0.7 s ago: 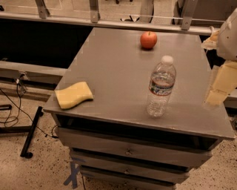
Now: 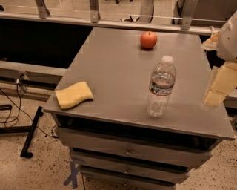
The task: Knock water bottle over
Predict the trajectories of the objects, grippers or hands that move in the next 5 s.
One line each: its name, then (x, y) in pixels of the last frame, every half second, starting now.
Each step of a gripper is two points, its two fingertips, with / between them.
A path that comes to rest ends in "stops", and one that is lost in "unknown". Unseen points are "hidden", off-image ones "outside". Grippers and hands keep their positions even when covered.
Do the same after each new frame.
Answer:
clear plastic water bottle: (161, 88) (161, 88) (161, 88) (161, 88) (161, 88) (160, 85) (158, 82) (151, 72) (141, 72) (135, 76) (136, 80)
white robot gripper with yellow fingers: (207, 107)/(203, 46) (194, 109)/(198, 53) (181, 112)/(193, 59) (167, 109)/(187, 61) (156, 106)/(182, 65) (154, 96)/(175, 67) (151, 86)/(167, 69) (146, 76)/(159, 59) (136, 77)/(145, 58) (130, 81)/(134, 63) (130, 86)/(133, 69)

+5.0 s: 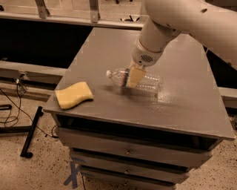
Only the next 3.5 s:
clear plastic water bottle: (136, 80) (136, 79) (136, 78) (136, 79) (135, 86) (133, 90) (134, 86) (135, 83)
white robot gripper with yellow fingers: (130, 86)/(133, 69) (130, 86)/(133, 69) (130, 85)/(133, 68) (131, 91)/(134, 64) (134, 99)/(139, 60) (142, 100)/(149, 59) (157, 98)/(165, 59) (168, 97)/(176, 59)

